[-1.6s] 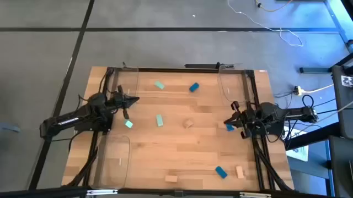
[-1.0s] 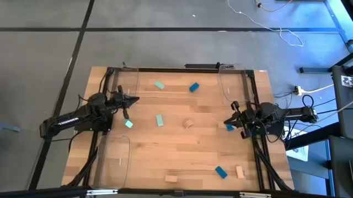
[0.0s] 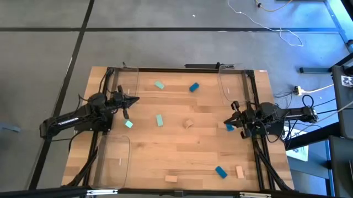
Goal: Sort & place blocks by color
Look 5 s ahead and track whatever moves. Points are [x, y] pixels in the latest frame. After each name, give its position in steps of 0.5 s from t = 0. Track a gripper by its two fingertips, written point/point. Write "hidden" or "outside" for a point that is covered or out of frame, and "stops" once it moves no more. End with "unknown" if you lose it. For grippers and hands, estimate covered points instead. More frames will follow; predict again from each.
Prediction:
robot's left gripper: [139, 98]/[139, 98] [139, 98]/[139, 98] [139, 98]/[139, 98] [135, 95]/[135, 95] [134, 97]/[134, 97] [137, 96]/[137, 96] [137, 97]/[137, 97] [136, 98]/[138, 100] [139, 99]/[141, 99] [144, 109]/[146, 109] [150, 118]/[152, 118]
robot's right gripper: [224, 123]/[224, 122] [228, 109]/[228, 108] [228, 100]/[228, 99] [227, 101]/[227, 100] stops

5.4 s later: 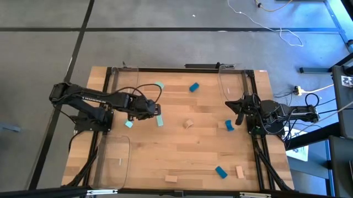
long mint green block: [159, 120] [159, 120] [160, 120] [161, 120] [161, 120] [161, 120] [161, 120] [160, 120] [159, 119] [148, 109] [136, 95]
robot's left gripper: [151, 116]/[154, 115] [154, 118]/[160, 116] [159, 122]/[166, 119] [158, 122]/[165, 119] [157, 120]/[165, 119] [158, 120]/[165, 119] [157, 120]/[165, 119] [156, 120]/[162, 119] [157, 118]/[161, 118] [147, 108]/[151, 109] [134, 92]/[138, 92]
robot's right gripper: [225, 103]/[225, 103] [225, 103]/[225, 103] [225, 103]/[225, 103] [225, 103]/[225, 102] [225, 103]/[225, 103] [225, 103]/[225, 103] [225, 103]/[225, 103] [224, 116]/[224, 115] [224, 118]/[224, 117] [222, 120]/[222, 119] [224, 107]/[224, 107]

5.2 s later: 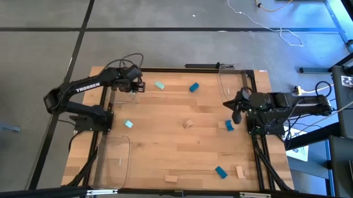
robot's left gripper: [131, 88]/[135, 89] [126, 84]/[130, 85] [127, 88]/[131, 89] [127, 90]/[132, 91] [129, 84]/[134, 85] [136, 89]/[140, 92] [144, 101]/[147, 105] [145, 106]/[147, 111] [145, 106]/[147, 112] stops
robot's right gripper: [222, 104]/[223, 103] [216, 100]/[216, 100] [212, 99]/[212, 98] [212, 99]/[212, 98] [210, 97]/[210, 96] [208, 100]/[208, 100] [208, 103]/[209, 101] [209, 107]/[209, 100] [220, 118]/[220, 111] [222, 119]/[222, 112] [221, 121]/[221, 115]

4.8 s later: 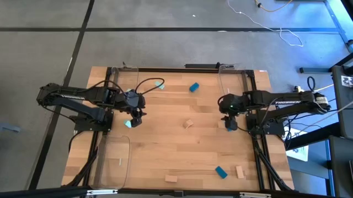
blue arch block: [229, 125] hidden [229, 125] [229, 125] [229, 125] [229, 125] hidden hidden hidden hidden [219, 111]
robot's right gripper: [221, 120]/[221, 113] [221, 125]/[221, 119] [231, 125]/[231, 119] [230, 123]/[231, 116] [230, 124]/[231, 118] [230, 126]/[231, 119] [229, 126]/[229, 120] [230, 126]/[231, 120] [224, 125]/[225, 123] [218, 120]/[219, 119] [227, 101]/[227, 101]

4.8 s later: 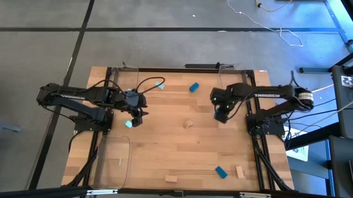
blue arch block: [219, 111] hidden hidden hidden [231, 98] stops
robot's left gripper: [148, 107]/[149, 113] [152, 100]/[153, 106] [154, 97]/[155, 103] [154, 97]/[155, 103] [154, 97]/[155, 103] [153, 101]/[154, 107] [137, 110]/[140, 114] [136, 111]/[139, 115] [136, 111]/[139, 115] [130, 113]/[134, 116] [127, 112]/[131, 115]
robot's right gripper: [222, 111]/[222, 110] [233, 90]/[234, 89] [241, 91]/[242, 90] [236, 98]/[238, 98] [233, 93]/[236, 91] [213, 101]/[213, 98] [206, 107]/[205, 103] [202, 108]/[201, 105] [197, 109]/[196, 106] stops

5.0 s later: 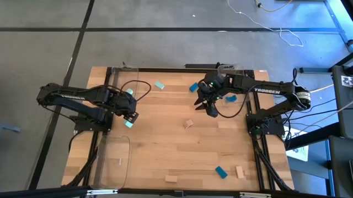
robot's left gripper: [127, 112]/[131, 115] [126, 112]/[130, 115] [123, 112]/[128, 117] [125, 115]/[133, 120] [128, 120]/[132, 127] [126, 120]/[128, 128] [128, 120]/[129, 129] [132, 118]/[134, 127] [132, 118]/[132, 127] [128, 119]/[129, 128] [127, 118]/[129, 127]

